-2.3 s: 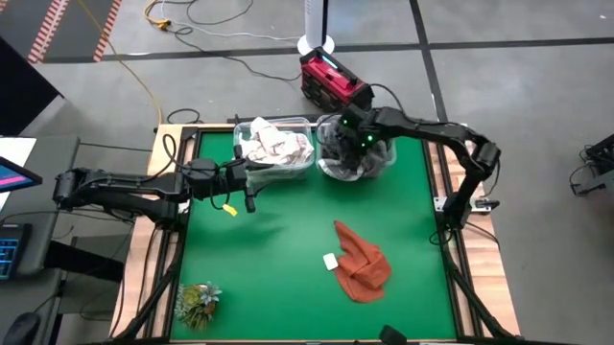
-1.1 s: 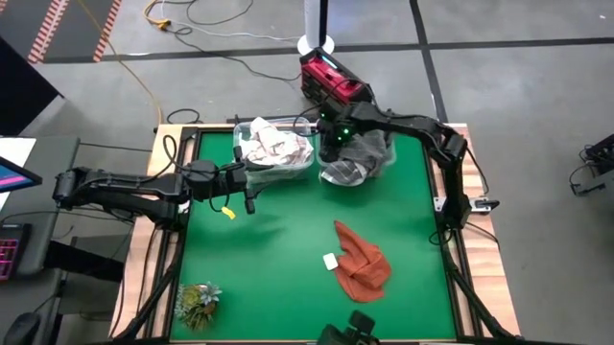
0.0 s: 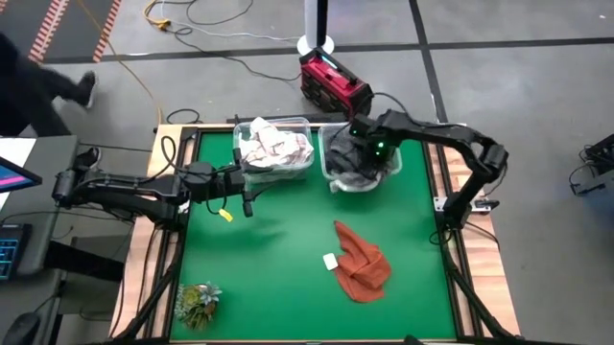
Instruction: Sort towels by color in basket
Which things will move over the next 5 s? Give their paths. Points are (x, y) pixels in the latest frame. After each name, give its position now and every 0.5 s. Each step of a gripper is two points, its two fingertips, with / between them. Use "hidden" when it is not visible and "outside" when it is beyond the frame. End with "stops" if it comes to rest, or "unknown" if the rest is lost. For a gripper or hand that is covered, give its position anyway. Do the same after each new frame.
grey checked towel: (359, 161) (356, 150) (356, 147) stops
robot's left gripper: (274, 171)/(277, 183) (273, 172)/(276, 184) (270, 172)/(272, 185) (266, 173)/(268, 185) (264, 174)/(266, 186) (258, 173)/(260, 185) stops
robot's right gripper: (372, 168)/(377, 162) (370, 148)/(375, 141) (337, 183)/(337, 173) (338, 189)/(336, 181) (340, 188)/(339, 179) (360, 198)/(361, 190) (349, 191)/(350, 183) (350, 185)/(351, 178) (348, 171)/(348, 170) (348, 133)/(348, 133) (346, 147)/(346, 146)

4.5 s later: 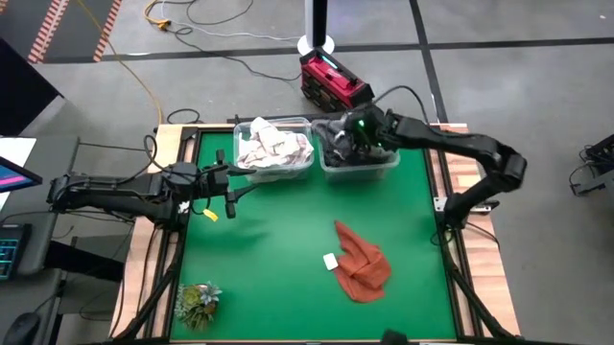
orange towel: (361, 265) (361, 265) (361, 265) (361, 265) (361, 265) (361, 265) (361, 265) (360, 265) (354, 265) (349, 265) (359, 152)
robot's right gripper: (348, 133)/(348, 133) (346, 147)/(346, 146) (351, 125)/(358, 116) (334, 152)/(339, 143) (339, 132)/(345, 124) (367, 157)/(374, 149) (369, 149)/(375, 140) (359, 250)/(361, 237) (366, 283)/(366, 267) (358, 264)/(358, 263) (378, 126)/(379, 126)

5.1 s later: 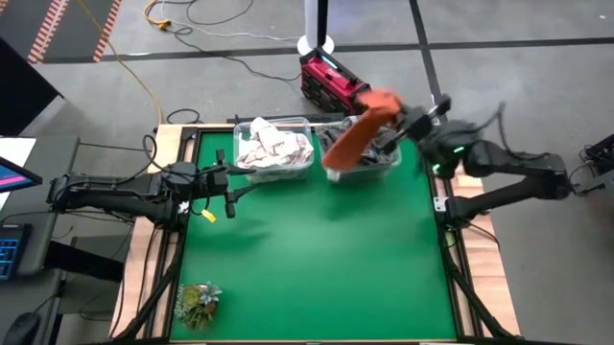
grey checked towel: (358, 142) (360, 144) (363, 146) (367, 149) (367, 149) (367, 149) (375, 147) (377, 144) stops
orange towel: (361, 129) (355, 146) (354, 155) (356, 158) (356, 159) (356, 155) (359, 148) (361, 141) (361, 138) (362, 135) (364, 133)
clear plastic basket: (360, 151) (360, 152) (362, 153) (364, 155) (365, 155) (365, 153) (370, 146) stops
robot's right gripper: (391, 104)/(391, 104) (370, 116)/(370, 115) (345, 138)/(346, 137) (347, 143)/(353, 138) (354, 139)/(362, 128) (343, 158)/(349, 150) (352, 160)/(359, 154) (360, 134)/(367, 126) (346, 160)/(349, 149) (346, 145)/(346, 144) (369, 130)/(369, 130)

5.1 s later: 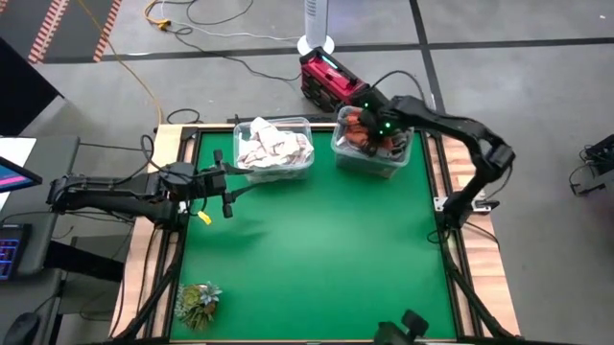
orange towel: (365, 132) (355, 138) stops
robot's left gripper: (255, 173)/(257, 185) (255, 173)/(257, 186) (251, 173)/(253, 186) (232, 171)/(235, 183) (232, 183)/(233, 190) (239, 190)/(240, 194) stops
robot's right gripper: (368, 139)/(368, 139) (352, 147)/(354, 145) (362, 135)/(368, 125) (382, 161)/(386, 151) (395, 169)/(398, 161) (392, 169)/(395, 161) (389, 174)/(392, 166) (387, 178)/(390, 170) stops

